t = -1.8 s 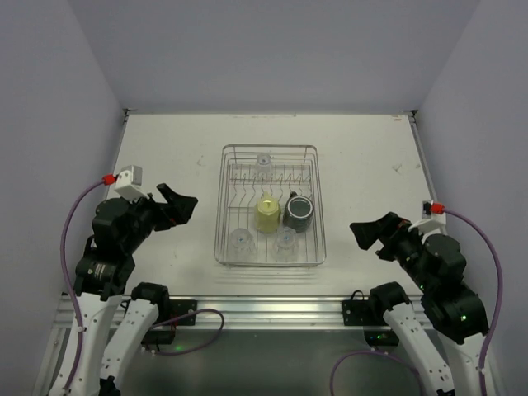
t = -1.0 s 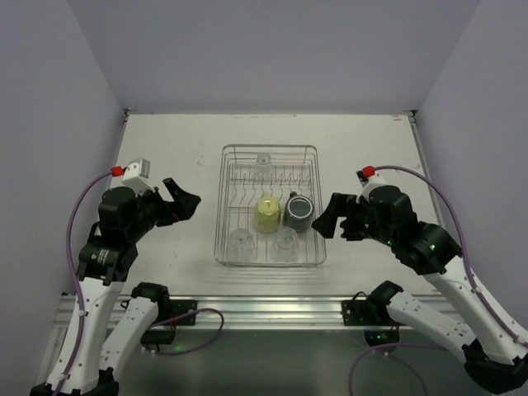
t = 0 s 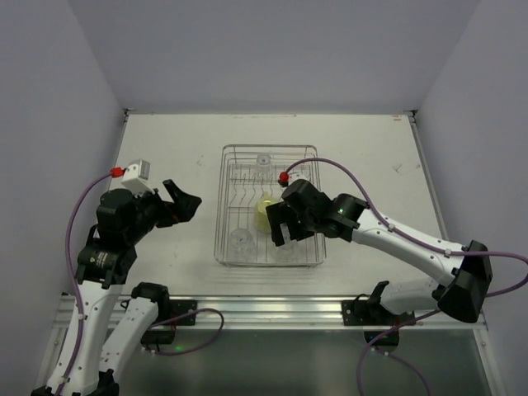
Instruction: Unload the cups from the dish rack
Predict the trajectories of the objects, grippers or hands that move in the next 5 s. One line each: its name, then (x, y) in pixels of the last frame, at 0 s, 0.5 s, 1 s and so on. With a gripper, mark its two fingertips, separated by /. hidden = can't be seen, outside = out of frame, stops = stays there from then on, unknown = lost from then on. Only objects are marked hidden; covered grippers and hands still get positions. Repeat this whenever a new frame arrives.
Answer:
large clear plastic cup: (285, 244) (285, 244) (285, 244) (285, 244) (284, 230) (278, 212) (267, 206) (257, 211) (253, 211) (251, 210) (228, 186)
robot's left gripper: (174, 203)/(199, 198) (176, 204)/(202, 200) (178, 204)/(203, 201) (181, 204)/(205, 202) (198, 199)/(217, 199) (217, 196)/(227, 198) (233, 208)/(230, 202) (243, 210)/(235, 203) (243, 207)/(240, 203) (243, 204)/(242, 204) (233, 187)/(233, 187)
robot's right gripper: (274, 238)/(302, 227) (272, 244)/(298, 231) (271, 248)/(296, 236) (276, 245)/(296, 235) (274, 231)/(295, 222) (281, 204)/(302, 199) (269, 212)/(282, 201) (257, 216)/(265, 202) (255, 222)/(260, 206) (254, 223)/(258, 207) (265, 213)/(279, 194)

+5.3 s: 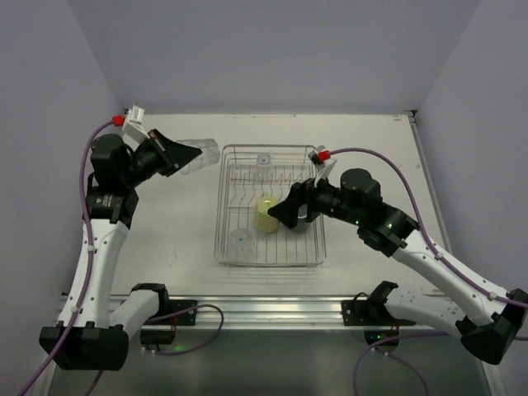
large clear plastic cup: (198, 155) (155, 176) (152, 191) stops
large clear plastic cup: (241, 244) (241, 244) (241, 244) (241, 244) (241, 244) (241, 244) (241, 244) (241, 244) (241, 244) (247, 227) (258, 198)
robot's left gripper: (199, 150)/(199, 150) (166, 173)/(167, 172) (158, 185)/(159, 185) (160, 185)/(161, 185) (161, 185)/(161, 184) (156, 187)/(169, 183) (148, 176)/(171, 168) (152, 167)/(176, 158) (154, 164)/(178, 155) (163, 163)/(186, 154) (188, 161)/(202, 155)
robot's right gripper: (269, 210)/(289, 196) (249, 211)/(275, 196) (243, 220)/(270, 203) (243, 222)/(269, 205) (241, 225)/(266, 208) (235, 230)/(260, 212) (234, 246)/(257, 226) (234, 255)/(256, 234) (231, 254)/(249, 237) (231, 243)/(248, 228) (254, 200)/(274, 189)

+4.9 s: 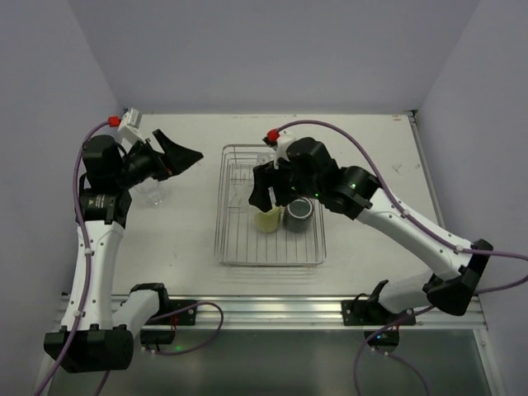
large clear plastic cup: (258, 197) (254, 201) (246, 204) (237, 203) (232, 202) (227, 182) (166, 164) (142, 163) (142, 172) (143, 175) (145, 179)
robot's left gripper: (186, 160)/(201, 154) (208, 180)/(210, 170) (226, 198)/(225, 186) (231, 198)/(226, 186) (229, 195)/(229, 195) (230, 179)/(230, 178) (173, 153)/(174, 153) (151, 158)/(152, 158) (148, 166)/(150, 165) (149, 169)/(150, 168) (153, 173)/(154, 173)
robot's right gripper: (251, 200)/(271, 189) (257, 208)/(271, 194) (246, 211)/(256, 195) (236, 212)/(243, 195) (233, 214)/(237, 196) (248, 203)/(264, 183) (263, 206)/(285, 192) (258, 208)/(280, 193) stops

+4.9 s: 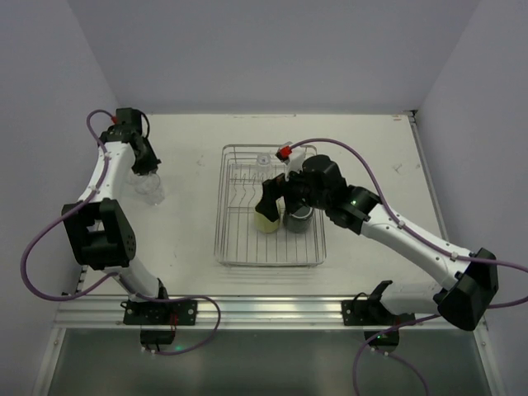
small clear plastic cup: (263, 164) (263, 164) (263, 164) (263, 164) (263, 164) (263, 164) (266, 161) (270, 156) (271, 146) (266, 183) (259, 186)
robot's left gripper: (152, 173)/(153, 172) (156, 177)/(157, 177) (154, 179)/(161, 176) (145, 172)/(161, 165) (146, 136)/(163, 127) (170, 143)/(185, 135) (174, 148)/(188, 141) (177, 151)/(191, 143) (204, 164)/(215, 158) (224, 169)/(228, 161) (234, 175)/(237, 166)
robot's right gripper: (257, 207)/(279, 192) (253, 188)/(279, 177) (256, 181)/(283, 173) (255, 172)/(282, 164) (251, 161)/(277, 152) (254, 167)/(278, 159) (255, 165)/(276, 158) (260, 163)/(273, 159) (268, 141)/(284, 139) (267, 184)/(275, 180) (263, 187)/(266, 177)

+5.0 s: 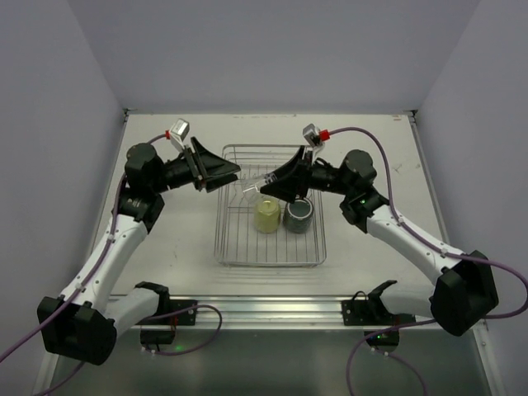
small clear plastic cup: (258, 186) (251, 189) (261, 186) (262, 182) (260, 177) (254, 174) (251, 175) (250, 175) (246, 168) (201, 145) (172, 163)
robot's left gripper: (237, 176)/(239, 166) (247, 176)/(248, 167) (246, 173)/(249, 164) (246, 175)/(249, 165) (246, 176)/(249, 166) (248, 177)/(248, 168) (249, 173)/(247, 166) (250, 169)/(250, 169) (253, 167)/(253, 166) (199, 140)/(200, 140) (181, 160)/(182, 160)
robot's right gripper: (262, 188)/(264, 178) (255, 190)/(257, 180) (264, 188)/(267, 177) (264, 182)/(269, 173) (261, 178)/(266, 169) (253, 173)/(256, 164) (254, 177)/(255, 167) (253, 178)/(254, 168) (257, 184)/(263, 166) (270, 189)/(286, 176) (272, 191)/(290, 179)

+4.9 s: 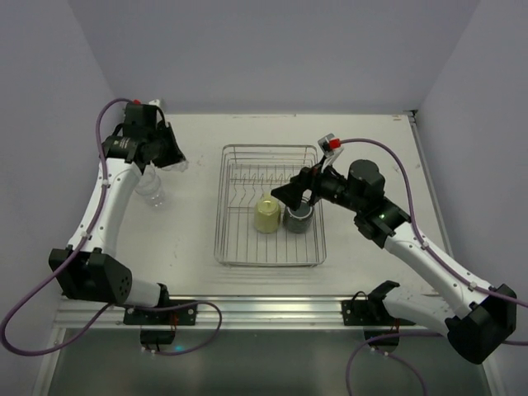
small clear plastic cup: (172, 161) (171, 171) (156, 168) (141, 171) (145, 178) stops
robot's left gripper: (182, 158)/(183, 158) (179, 170)/(180, 170) (142, 158)/(143, 157) (142, 169)/(143, 169) (149, 176)/(150, 176) (148, 177)/(152, 176) (146, 175)/(150, 174) (152, 141)/(158, 138) (182, 161)/(188, 158) (185, 166)/(191, 162) (187, 168)/(193, 165)
robot's right gripper: (272, 191)/(290, 179) (273, 192)/(291, 180) (273, 193)/(291, 182) (273, 195)/(291, 184) (273, 197)/(292, 186) (273, 199)/(291, 188) (273, 199)/(294, 191) (259, 209)/(286, 198) (254, 208)/(283, 198) (252, 214)/(281, 206) (251, 212)/(281, 210)

